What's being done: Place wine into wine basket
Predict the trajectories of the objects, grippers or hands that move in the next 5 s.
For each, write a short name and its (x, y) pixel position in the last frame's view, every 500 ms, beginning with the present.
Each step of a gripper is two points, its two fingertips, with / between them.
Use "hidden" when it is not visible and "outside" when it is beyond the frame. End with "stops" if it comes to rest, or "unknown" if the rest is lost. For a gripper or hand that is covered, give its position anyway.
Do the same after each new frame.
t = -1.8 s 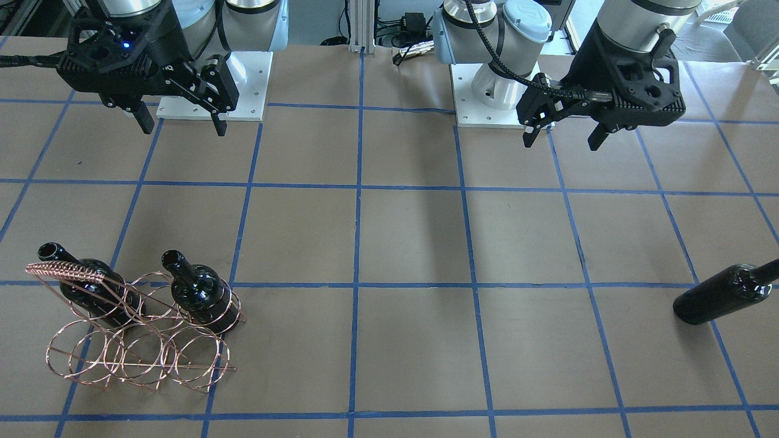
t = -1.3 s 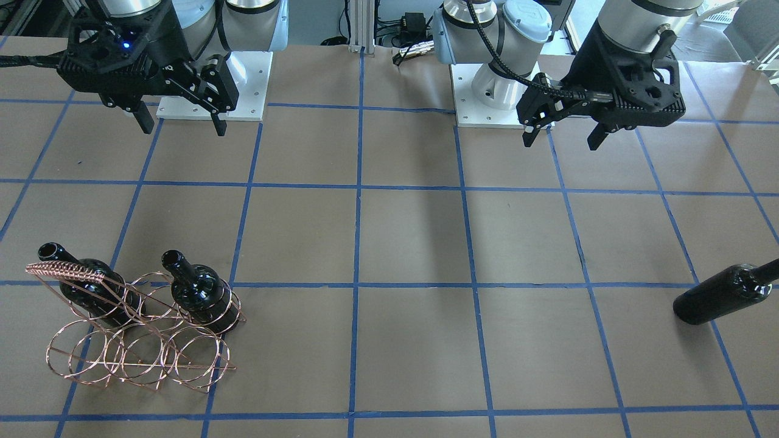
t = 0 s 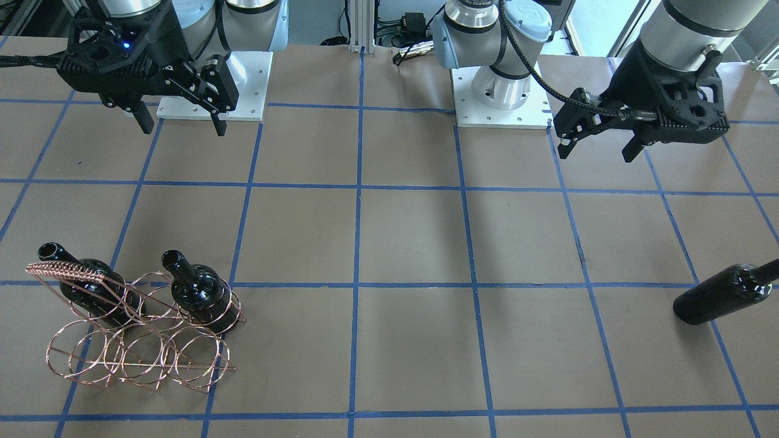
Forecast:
dark wine bottle: (725, 293) (725, 293) (725, 293) (725, 293) (725, 293) (725, 293) (724, 292) (722, 290) (710, 286) (654, 273) (598, 260)
robot's left gripper: (617, 156)/(558, 153) (705, 176)/(645, 176) outside/(737, 199) outside/(775, 234) outside/(768, 261) outside/(757, 270) outside/(754, 275) outside/(752, 275) (766, 273)/(749, 271) (758, 267)/(740, 265) (663, 251)/(643, 251)

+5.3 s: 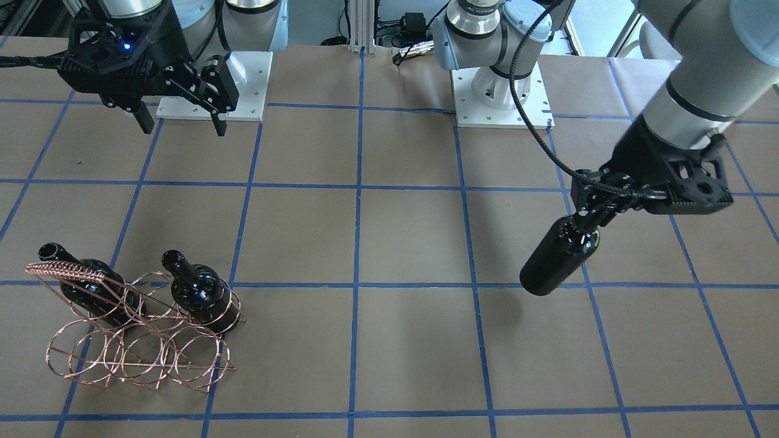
dark wine bottle: (562, 252) (489, 212) (467, 195) (458, 188) stops
robot's left gripper: (598, 222)/(578, 222) (521, 183)/(502, 183) (483, 166)/(466, 166) (478, 165)/(462, 164) (477, 170)/(461, 170) (482, 173)/(457, 172) (518, 152)/(466, 152) (623, 142)/(569, 147) (686, 142)/(631, 145) stops
robot's right gripper: (222, 131)/(155, 128) (222, 131)/(155, 128) (222, 131)/(155, 128) (223, 131)/(156, 128) (223, 131)/(156, 128) (224, 132)/(158, 128) (228, 131)/(162, 127) (295, 145)/(232, 136) (427, 150)/(372, 137) (486, 145)/(439, 132) (493, 154)/(451, 143)

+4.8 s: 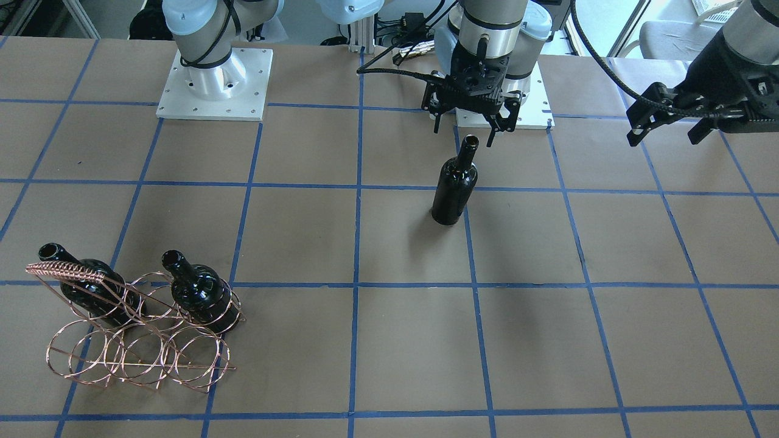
dark wine bottle: (455, 189) (455, 189) (452, 188) (443, 185) (434, 183) (383, 181) (295, 182) (207, 182) (152, 196) (139, 225) (125, 255)
robot's left gripper: (686, 142)/(630, 143) (684, 143)/(628, 144) (683, 144)/(627, 145) (682, 144)/(627, 144) (679, 144)/(623, 143) (667, 144)/(610, 143) (613, 143)/(555, 143) (581, 138)/(522, 138) (572, 139)/(513, 138) stops
robot's right gripper: (494, 150)/(449, 137) (486, 155)/(454, 147) (475, 156)/(450, 150) (472, 155)/(453, 150) (468, 153)/(451, 150) (396, 141)/(378, 138) (286, 134)/(266, 132) (171, 139)/(149, 138) (97, 154)/(72, 153) (85, 203)/(59, 203) (79, 225)/(53, 225)

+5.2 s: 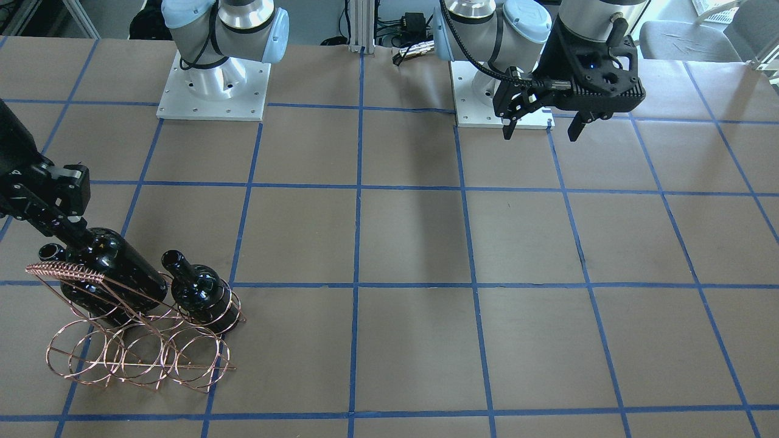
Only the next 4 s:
dark wine bottle: (121, 265) (128, 275) (136, 285) (143, 295) stops
robot's right gripper: (80, 228)/(54, 228) (90, 241)/(65, 242) (106, 268)/(83, 269) (110, 271)/(77, 272) (120, 202)/(47, 202) (181, 126)/(114, 123) (206, 114)/(143, 110) (207, 126)/(141, 121) (212, 127)/(147, 122)

